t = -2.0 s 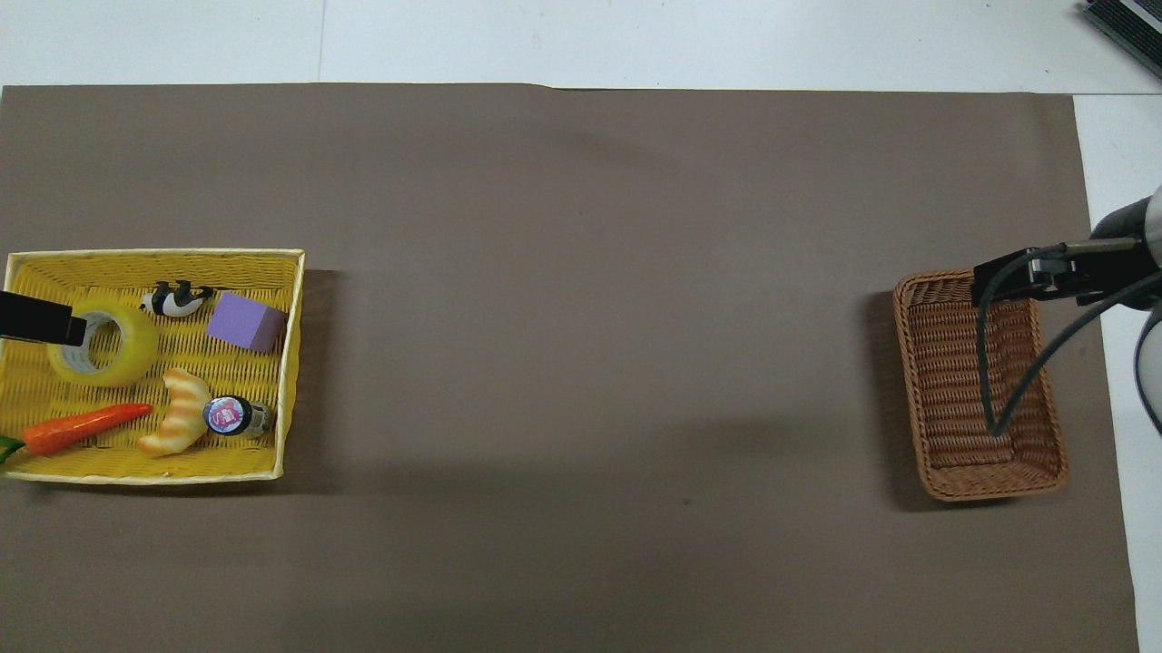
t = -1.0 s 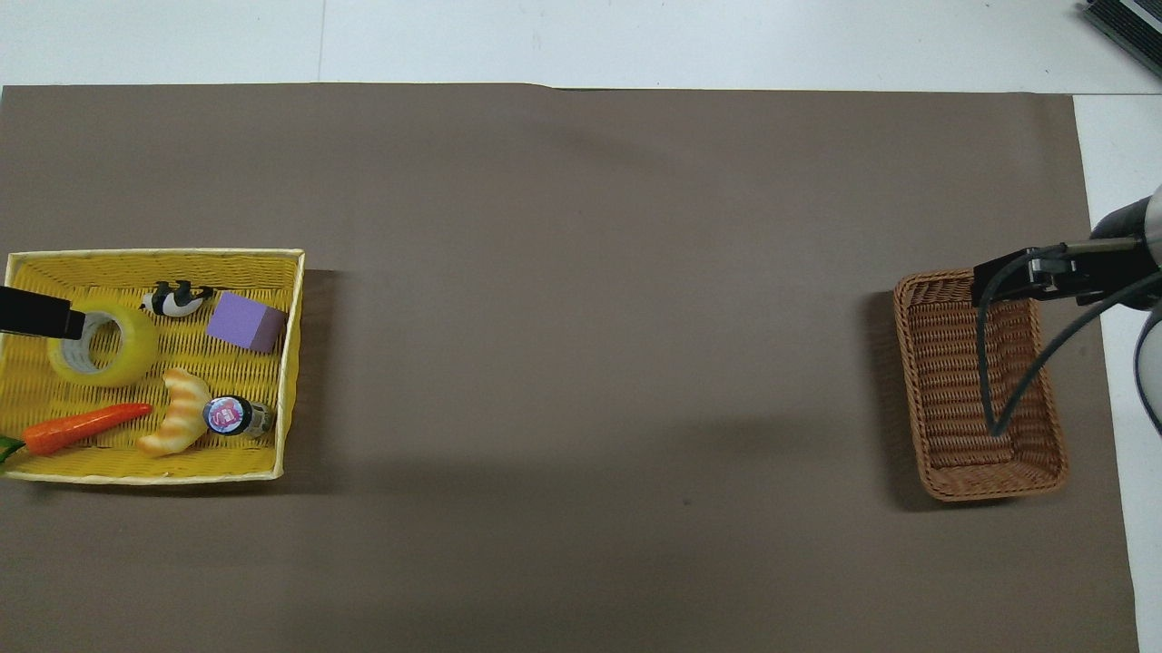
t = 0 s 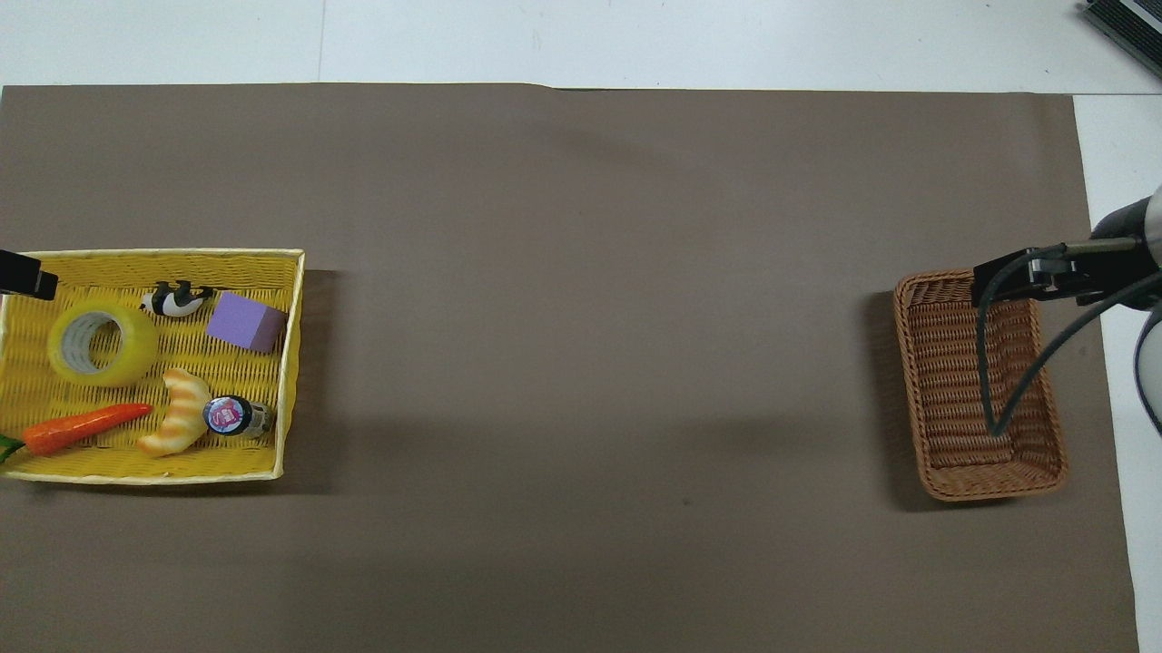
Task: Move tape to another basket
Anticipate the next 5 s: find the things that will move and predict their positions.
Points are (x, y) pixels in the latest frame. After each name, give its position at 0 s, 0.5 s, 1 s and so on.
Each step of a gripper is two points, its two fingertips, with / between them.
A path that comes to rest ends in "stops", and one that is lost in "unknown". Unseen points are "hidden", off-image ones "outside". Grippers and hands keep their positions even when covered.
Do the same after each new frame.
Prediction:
yellow tape roll: (102, 343) (102, 343) (102, 343) (102, 343) (102, 343) (102, 343) (100, 343) (83, 350) (141, 360) (271, 377) (397, 388)
robot's left gripper: (42, 286)/outside (11, 260)/outside (6, 284)/outside (39, 330)/outside (64, 344)/(3, 328) (77, 352)/(18, 336) (79, 350)/(45, 342) (53, 343)/(39, 339) (96, 349)/(83, 343) (242, 366)/(228, 362) (371, 381)/(356, 380)
robot's right gripper: (1084, 293)/(984, 295) (1084, 293)/(984, 295) (1089, 294)/(989, 294) (1085, 305)/(983, 308) (1097, 307)/(995, 307) (1081, 310)/(981, 310) (1071, 321)/(972, 323) (1048, 324)/(951, 327) (945, 340)/(868, 338) (834, 344)/(776, 330) (758, 351)/(708, 329)

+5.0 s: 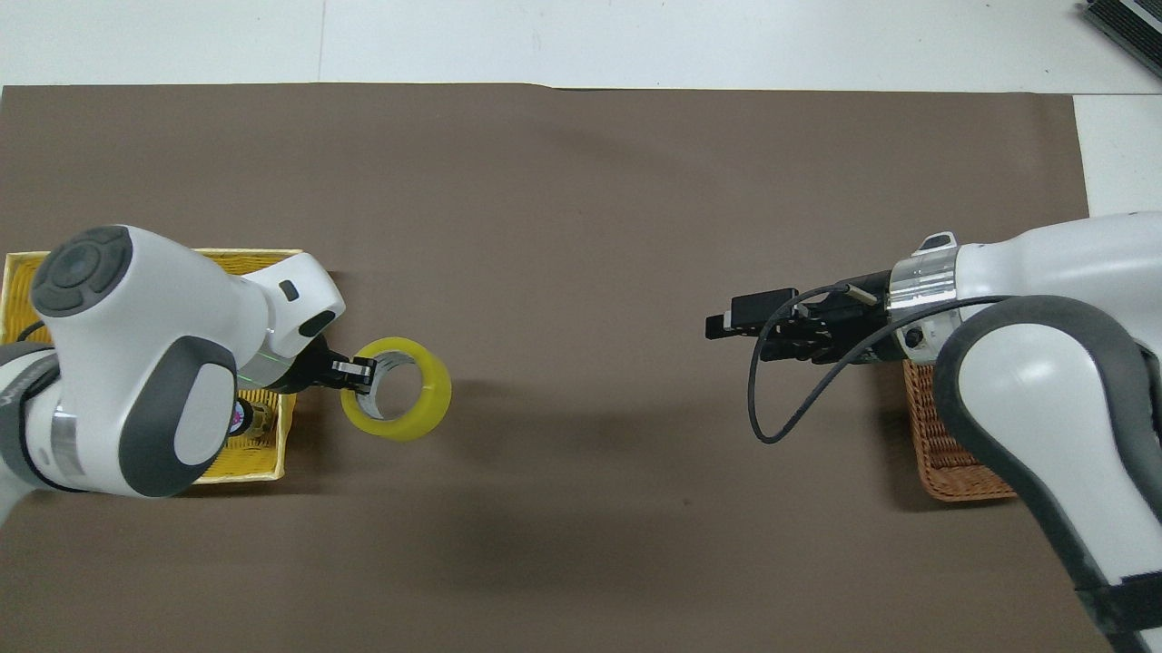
yellow tape roll: (396, 388) (500, 363) (563, 356) (612, 361) (634, 361) (637, 351) (643, 349) (661, 350) (745, 329) (845, 326) (933, 346)
robot's left gripper: (370, 381)/(355, 380) (471, 363)/(455, 365) (531, 361)/(515, 365) (582, 366)/(566, 371) (603, 369)/(587, 375) (606, 358)/(591, 364) (603, 337)/(553, 358) (456, 343)/(382, 357) (262, 314)/(181, 300) (112, 300)/(7, 276) (98, 305)/outside
robot's right gripper: (759, 351)/(708, 329) (729, 365)/(678, 346) (696, 372)/(642, 361) (672, 378)/(617, 371) (667, 353)/(631, 346) (649, 344)/(644, 343) (644, 345)/(644, 345) (670, 346)/(670, 346) (762, 326)/(762, 326) (858, 327)/(858, 327) (968, 342)/(968, 342)

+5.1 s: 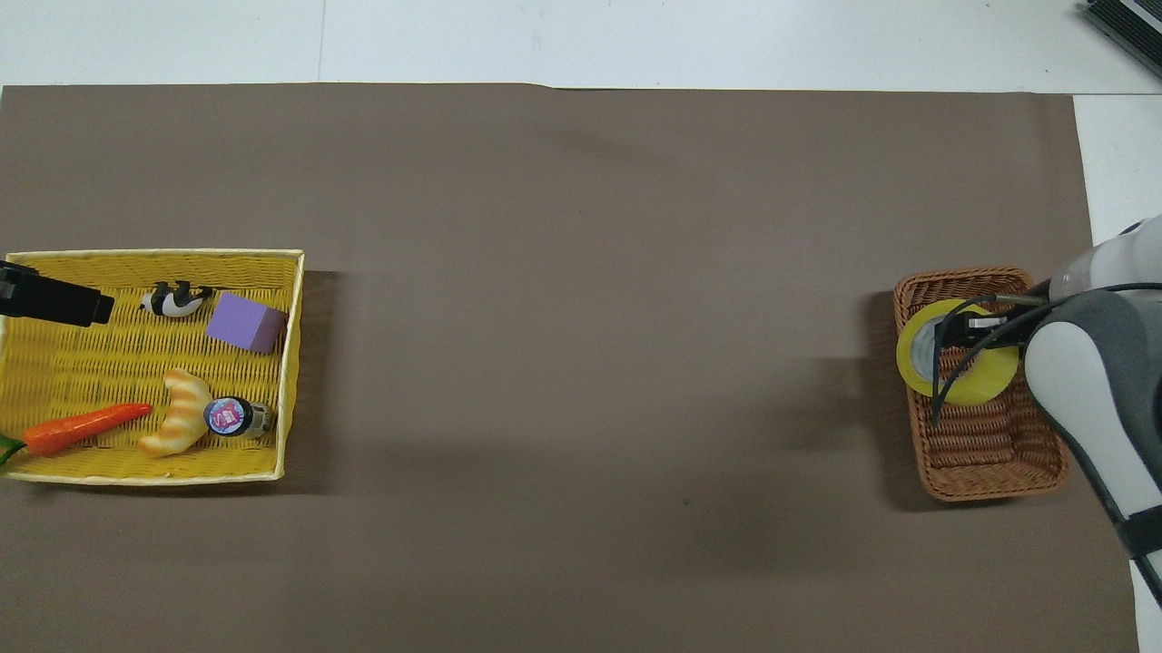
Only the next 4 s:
yellow tape roll: (957, 352) (982, 384) (982, 383) (1002, 392) stops
robot's right gripper: (979, 353)/(979, 353) (1008, 386)/(1008, 386) (1035, 390)/(989, 387) (1086, 350)/(1008, 348) (1092, 278)/(1005, 283) (1116, 262)/(1017, 269) (1127, 287)/(1023, 293) (1132, 290)/(1027, 295) (1141, 291)/(1035, 296)

